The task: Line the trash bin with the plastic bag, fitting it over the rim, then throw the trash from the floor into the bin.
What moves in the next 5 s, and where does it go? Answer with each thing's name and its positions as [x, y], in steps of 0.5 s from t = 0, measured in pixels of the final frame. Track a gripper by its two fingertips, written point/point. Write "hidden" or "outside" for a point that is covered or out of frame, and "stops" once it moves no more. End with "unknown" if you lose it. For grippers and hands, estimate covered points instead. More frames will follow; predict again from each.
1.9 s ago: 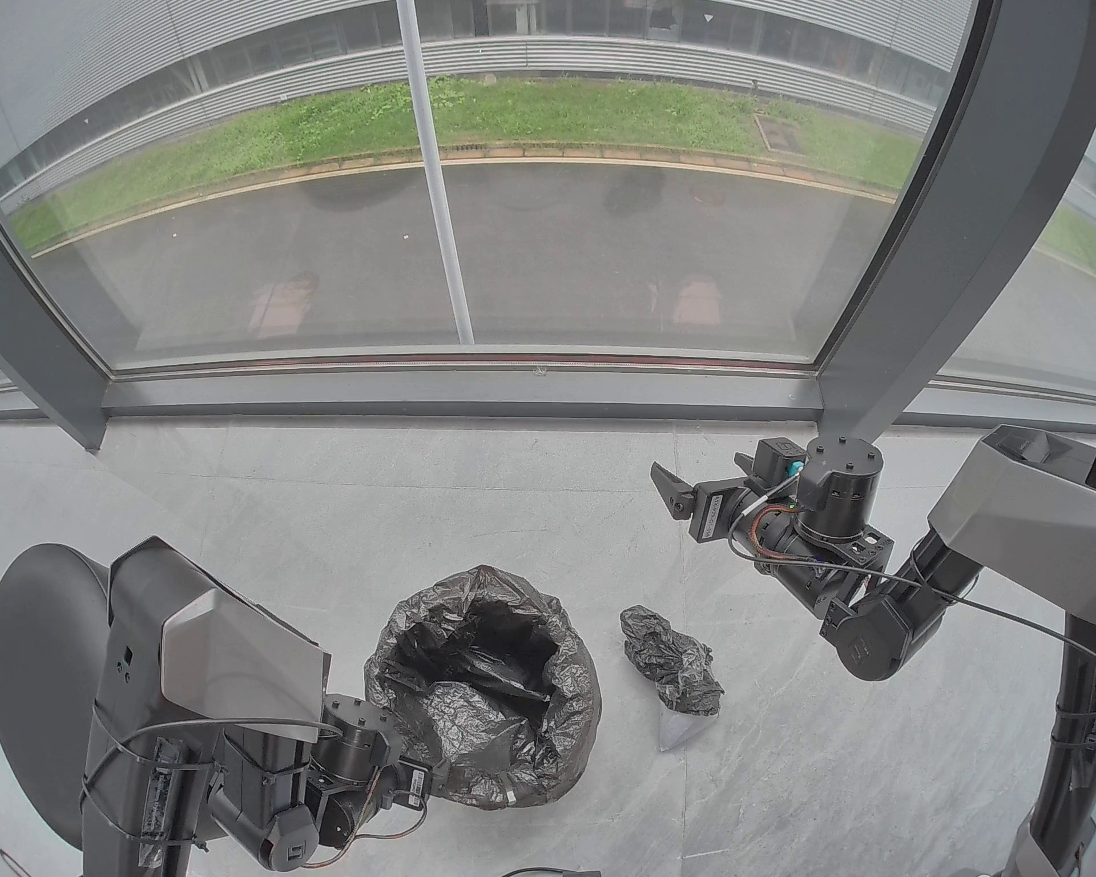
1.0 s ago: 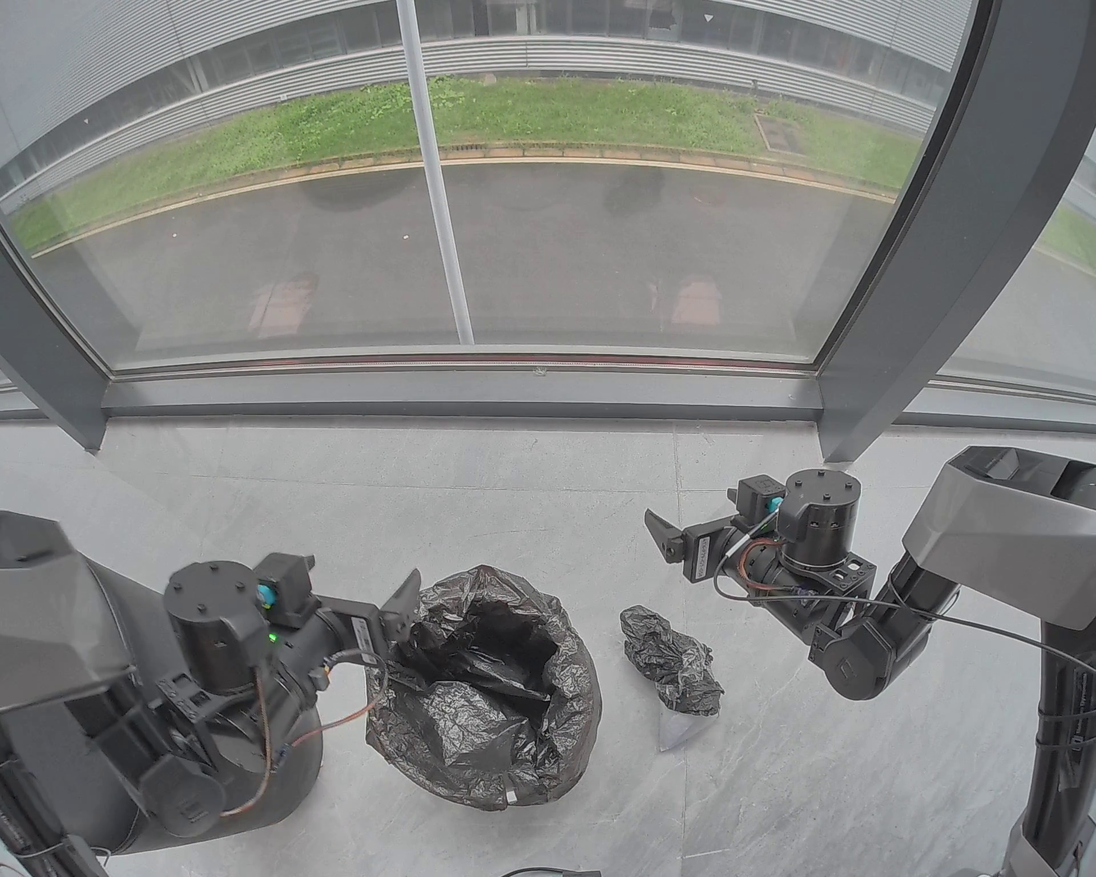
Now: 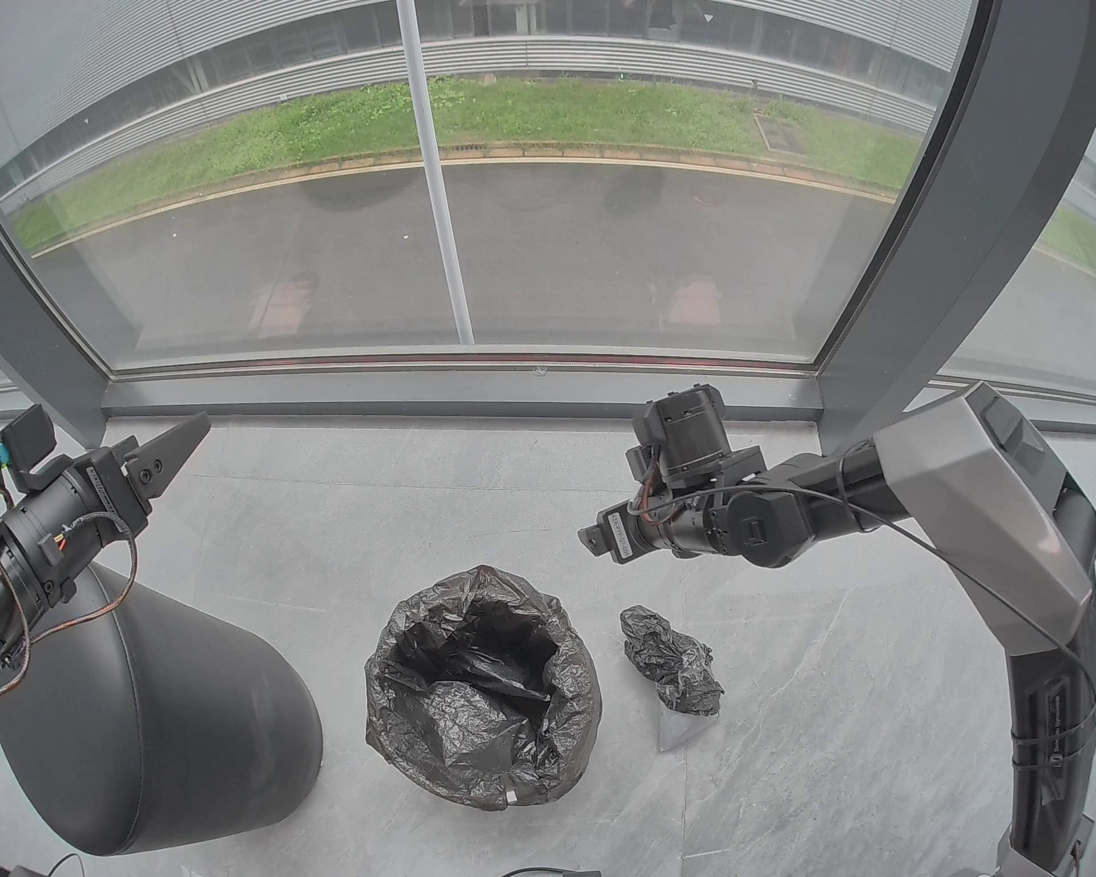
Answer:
crumpled black and white plastic trash: [673, 673] [673, 673] [673, 673] [693, 703] [712, 733] [700, 752] [700, 755] [695, 763] [694, 764] [691, 776] [689, 745]
robot's left gripper: [140, 445]/[206, 423] [141, 458]/[203, 434] [153, 470]/[215, 445] [164, 483]/[227, 459] [168, 490]/[232, 467] [170, 496]/[233, 474] [170, 496]/[233, 474] [169, 494]/[233, 472] [169, 494]/[233, 472] [169, 494]/[233, 472] [165, 484]/[229, 461]
robot's right gripper: [586, 534]/[662, 501] [587, 518]/[654, 486] [602, 558]/[664, 526] [626, 659]/[682, 624] [648, 728]/[701, 695] [658, 705]/[713, 674] [666, 718]/[721, 682] [657, 738]/[712, 701] [653, 755]/[707, 717] [669, 751]/[689, 736] [676, 725]/[679, 723]

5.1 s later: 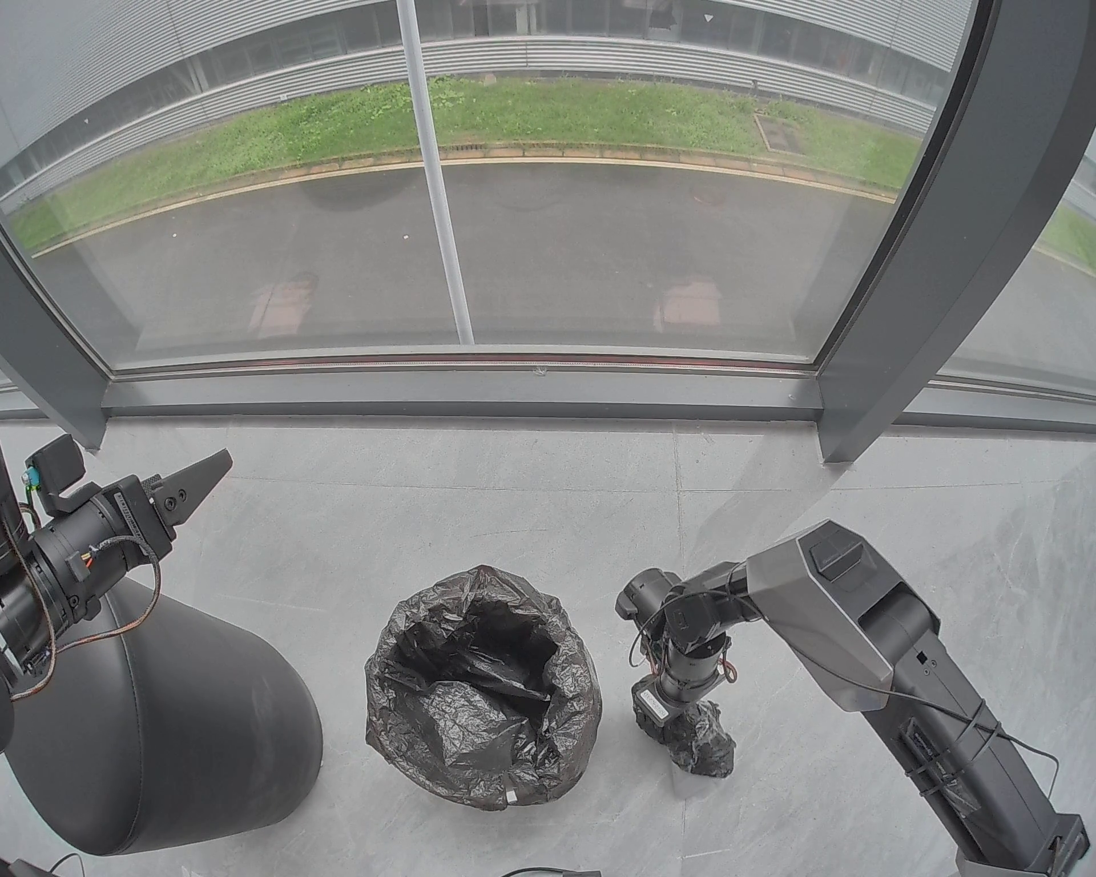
crumpled black and white plastic trash: [688, 737] [672, 633] [624, 562] [528, 540] [468, 586] [483, 666] [497, 675] [495, 687] [499, 694] stops
robot's right gripper: [675, 711]/[678, 709] [679, 609]/[682, 607] [636, 528]/[639, 526] [530, 519]/[534, 515] [465, 572]/[469, 568] [406, 672]/[484, 577] [390, 668]/[474, 581] [420, 692]/[493, 625] [491, 689]/[493, 686] [491, 700]/[494, 697] [486, 679]/[488, 677]

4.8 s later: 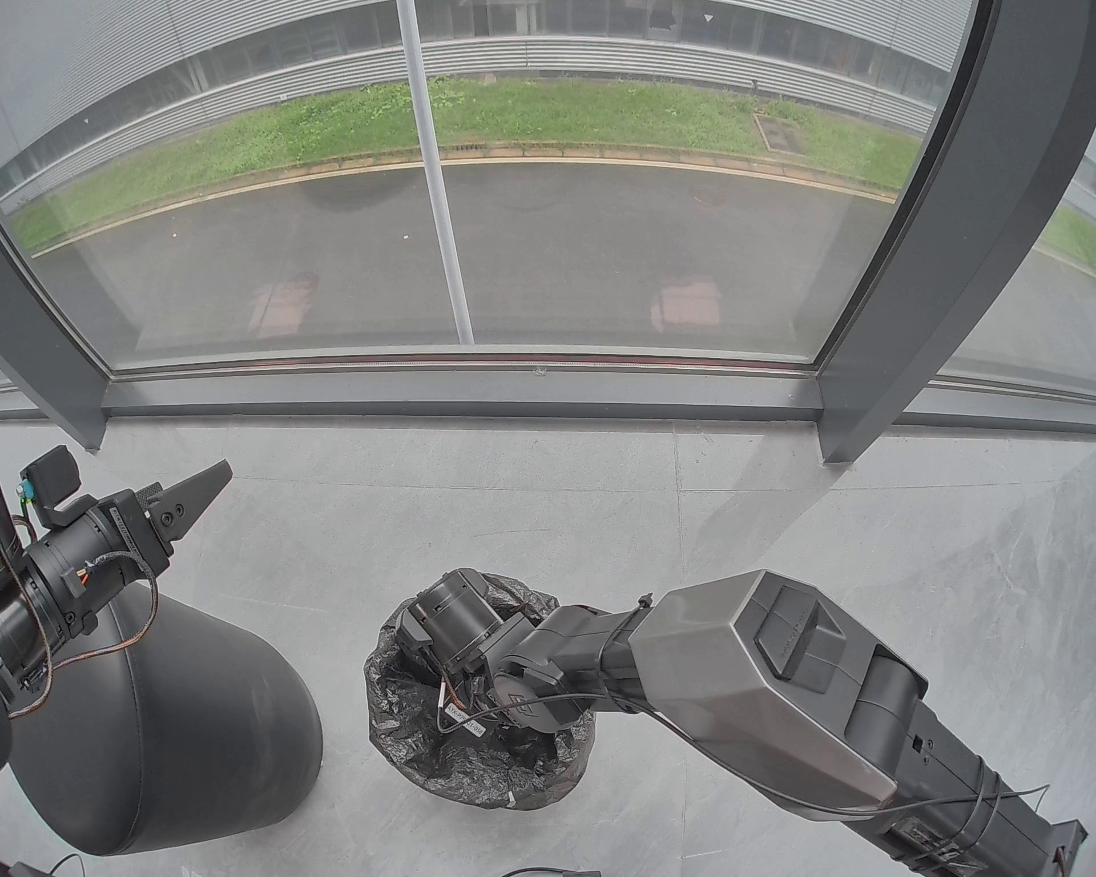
robot's right gripper: [481, 683]/[483, 680] [501, 683]/[503, 680] [503, 687]/[505, 684] [489, 662]/[491, 659] [515, 642]/[517, 639] [526, 652]/[527, 648] [531, 670]/[532, 666] [529, 690]/[530, 687] [525, 690]/[527, 687] [495, 661]/[497, 657] [525, 616]/[526, 613]

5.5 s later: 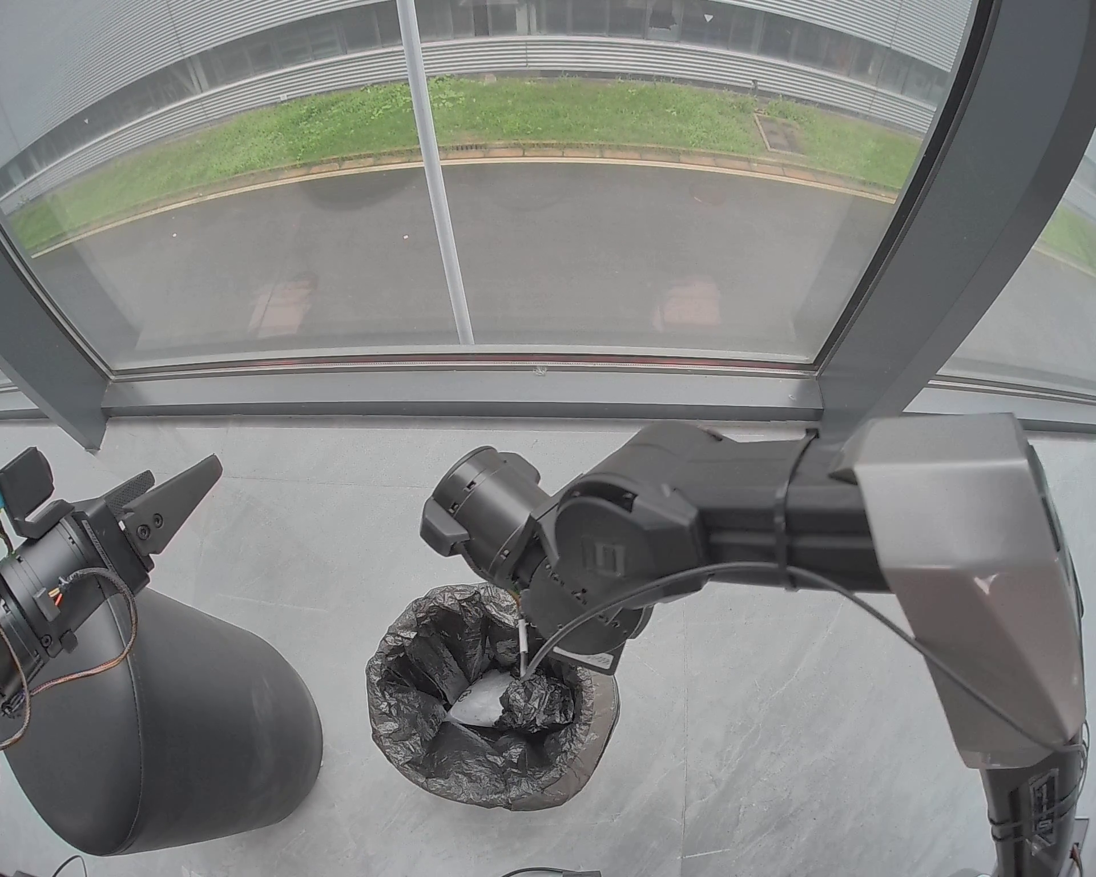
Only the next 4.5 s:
robot's left gripper: [156, 481]/[217, 468] [107, 496]/[158, 492] [71, 642]/[119, 671] [61, 752]/[117, 792] [46, 746]/[116, 776] [61, 747]/[142, 797] [57, 746]/[137, 792] stops
robot's right gripper: [613, 593]/[614, 589] [826, 538]/[828, 533] [990, 472]/[991, 467] outside outside outside outside outside outside [1090, 693]/[1093, 691]

